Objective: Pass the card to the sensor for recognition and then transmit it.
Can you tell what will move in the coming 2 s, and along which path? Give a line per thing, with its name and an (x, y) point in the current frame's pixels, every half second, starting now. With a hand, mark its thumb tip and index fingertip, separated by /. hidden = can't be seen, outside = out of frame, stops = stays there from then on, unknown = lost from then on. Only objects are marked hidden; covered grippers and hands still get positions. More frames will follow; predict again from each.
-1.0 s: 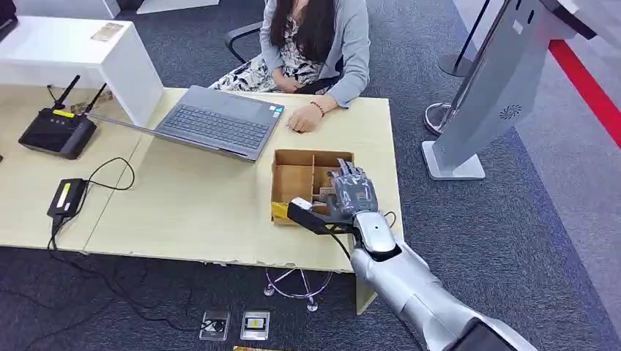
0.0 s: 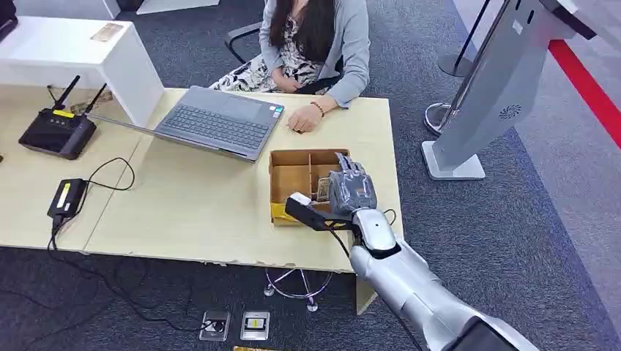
small printed card: (325, 189) (329, 166) (334, 142) (340, 130) (330, 125)
five-fingered robot hand: (324, 194)/(339, 154) (331, 169)/(341, 137) (337, 144)/(343, 119) (338, 134)/(345, 110) (330, 137)/(347, 103)
human hand on the right: (291, 118)/(288, 126) (312, 117)/(311, 126) (332, 117)/(333, 125) (339, 122)/(344, 128) (330, 113)/(336, 121)

